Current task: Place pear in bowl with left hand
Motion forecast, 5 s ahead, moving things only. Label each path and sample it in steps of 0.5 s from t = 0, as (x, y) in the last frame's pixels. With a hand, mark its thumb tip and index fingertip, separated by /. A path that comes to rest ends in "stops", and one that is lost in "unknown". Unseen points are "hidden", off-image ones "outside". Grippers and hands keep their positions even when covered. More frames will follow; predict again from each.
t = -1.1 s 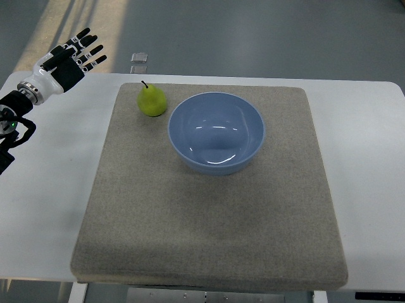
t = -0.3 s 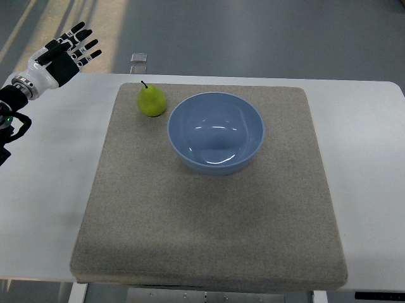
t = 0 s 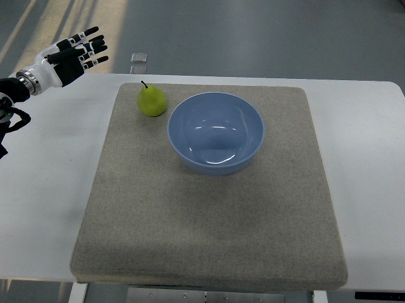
green pear: (152, 101) (152, 101) (152, 101) (152, 101) (152, 101) (152, 102) (149, 91) (143, 71) (153, 55) (189, 68) (208, 95)
black and white robot hand: (104, 42)/(97, 28) (122, 68)/(119, 37) (128, 91)/(138, 50) (146, 110)/(160, 70) (151, 119)/(166, 80) (151, 120)/(165, 88) (148, 109)/(161, 80) (143, 90)/(156, 60) (152, 76)/(169, 45) (183, 92)/(210, 58) (200, 118)/(230, 86)

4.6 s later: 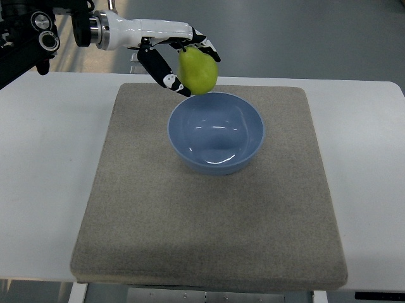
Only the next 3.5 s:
green pear: (197, 71) (212, 102) (215, 118) (213, 123) (207, 141) (215, 137) (215, 145) (215, 149)
black and white robot hand: (190, 95)/(220, 61) (202, 125)/(233, 94) (206, 138)/(235, 110) (204, 143)/(233, 115) (200, 144)/(236, 107) (198, 116)/(233, 68) (148, 26)/(150, 12) outside

